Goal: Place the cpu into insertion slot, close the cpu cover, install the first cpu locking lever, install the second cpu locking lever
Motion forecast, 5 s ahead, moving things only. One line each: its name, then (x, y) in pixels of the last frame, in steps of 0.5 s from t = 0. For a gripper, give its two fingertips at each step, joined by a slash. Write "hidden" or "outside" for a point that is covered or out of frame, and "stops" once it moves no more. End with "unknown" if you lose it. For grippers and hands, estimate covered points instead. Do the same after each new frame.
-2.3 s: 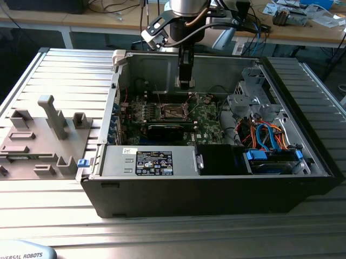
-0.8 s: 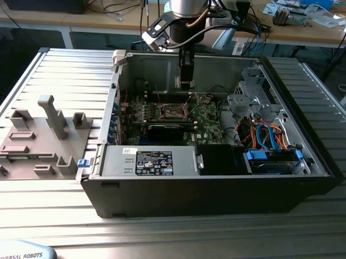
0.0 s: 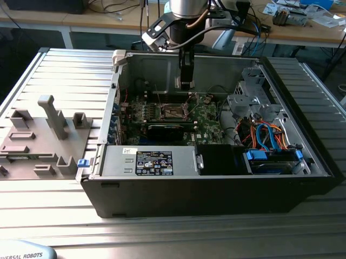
square silver CPU: (185, 83) (185, 84) (185, 85) (184, 86) (184, 86) (184, 87) (184, 88) (183, 90) (183, 94) (182, 99) (182, 99)
gripper: (185, 89)/(185, 79) (185, 90)/(185, 80) (185, 90)/(184, 80) (185, 91)/(184, 81) (185, 92)/(184, 82) (184, 93)/(184, 83) (184, 94)/(184, 84) (184, 97)/(183, 87) (184, 97)/(183, 87) (183, 105)/(182, 95) (182, 106)/(182, 96)

